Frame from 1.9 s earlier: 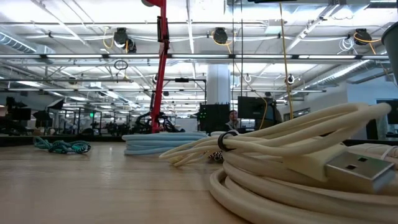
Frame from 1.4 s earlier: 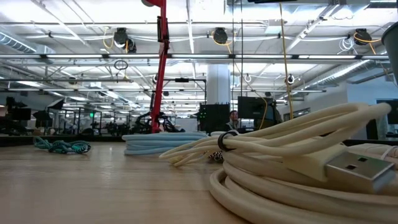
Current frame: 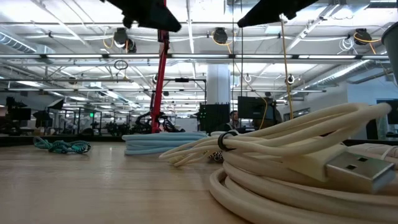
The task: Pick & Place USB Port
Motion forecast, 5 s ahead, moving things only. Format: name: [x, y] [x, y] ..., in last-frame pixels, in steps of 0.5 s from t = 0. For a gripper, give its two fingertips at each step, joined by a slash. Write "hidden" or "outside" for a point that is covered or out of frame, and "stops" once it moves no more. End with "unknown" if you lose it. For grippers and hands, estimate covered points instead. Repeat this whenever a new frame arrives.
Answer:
small tan coiled cable: hidden hidden hidden hidden hidden hidden hidden hidden hidden [308, 116] [329, 80]
robot's left gripper: [179, 34]/[181, 32] [164, 67]/[167, 67] [170, 69]/[172, 68] [178, 65]/[180, 64] [179, 57]/[181, 55] [179, 52]/[181, 49] stops
robot's right gripper: [236, 32]/[241, 33] [261, 84]/[259, 80] [257, 85]/[257, 80] [258, 106]/[258, 106] [281, 135]/[275, 137] [304, 144]/[295, 146] [319, 147]/[308, 150] [325, 158]/[313, 158] [315, 161]/[310, 159] [303, 121]/[302, 121] [339, 70]/[337, 72]

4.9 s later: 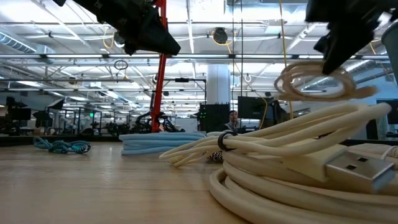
small tan coiled cable: [320, 82] [368, 70] hidden hidden hidden hidden hidden hidden hidden hidden hidden
robot's right gripper: [321, 78]/[320, 79] outside outside outside outside outside outside outside outside [274, 64]/[267, 71] [304, 84]/[285, 94]

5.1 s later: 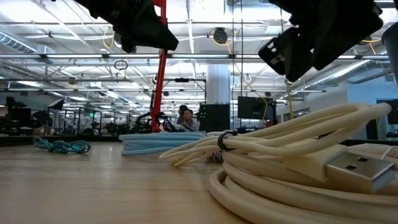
cream USB cable with black tie: [291, 144] [291, 144] [291, 144] [291, 144] [286, 146] [260, 156] [232, 165] [218, 168] [215, 170] [210, 174] [190, 183]
robot's right gripper: [305, 78]/[285, 88] [268, 62]/[253, 71] [272, 133]/[254, 134] [289, 119]/[266, 125] [261, 100]/[247, 113] [274, 162]/[257, 170] [259, 133]/[244, 138] [253, 141]/[241, 141] [265, 149]/[253, 149] [274, 185]/[260, 181] [271, 188]/[263, 186]

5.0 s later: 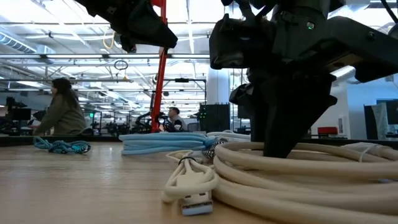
thick beige coiled cable: [311, 182] [305, 164] [323, 83] [341, 2] [395, 15] hidden hidden hidden hidden hidden hidden
robot's left gripper: [176, 43]/[177, 40] [176, 44]/[177, 40] [175, 45]/[176, 42] [175, 46]/[176, 43] [175, 46]/[176, 43] [181, 50]/[182, 48] [184, 53]/[185, 52] [184, 53]/[185, 51] [185, 50]/[186, 48] [185, 49]/[186, 47] [172, 55]/[173, 52]
robot's right gripper: [271, 188]/[263, 186] [249, 146]/[247, 146] [228, 31]/[228, 32] [334, 22]/[334, 24] outside outside outside outside outside [306, 23]/[307, 27] [264, 62]/[264, 66]

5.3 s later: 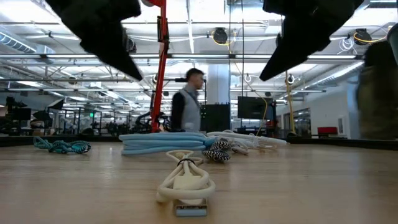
black-and-white braided cable: [219, 151] [219, 151] [219, 151] [219, 151] [219, 151] [219, 151] [219, 151] [219, 151] [229, 153] [239, 153] [244, 153]
robot's left gripper: [142, 79]/[141, 78] [85, 116]/[83, 117] [64, 120]/[56, 119] [110, 111]/[97, 111] [170, 64]/[166, 34] [194, 87]/[185, 73] [201, 116]/[203, 110] [215, 112]/[226, 104] [214, 156]/[228, 148] [227, 155]/[241, 146] [229, 153]/[229, 153]
robot's right gripper: [260, 85]/[259, 87] [256, 109]/[255, 110] [257, 110]/[257, 113] [260, 109]/[259, 113] [260, 109]/[259, 113] [262, 112]/[261, 115] [287, 131]/[289, 129] [294, 113]/[297, 111] [293, 116]/[296, 115] stops

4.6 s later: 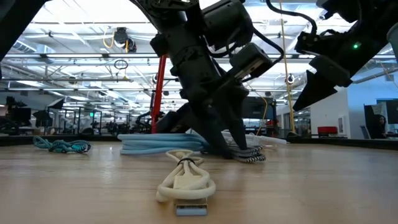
black-and-white braided cable: [241, 153] [244, 154] [248, 156] stops
robot's left gripper: [227, 155]/[240, 147] [230, 153]/[230, 152] [242, 85]/[242, 85] [224, 89]/[224, 89] [241, 104]/[235, 111] [243, 100]/[230, 113] [255, 65]/[262, 57] [164, 99]/[165, 100] [123, 84]/[125, 84] [116, 58]/[119, 57] [117, 59]/[119, 59]
robot's right gripper: [292, 115]/[294, 113] [292, 114]/[294, 113] [290, 113]/[292, 112] [292, 115]/[293, 113] [317, 120]/[321, 117] [320, 118]/[325, 116] [320, 125]/[324, 124] [296, 118]/[297, 121] [272, 118]/[274, 120] [274, 91]/[279, 98] [297, 128]/[310, 137]

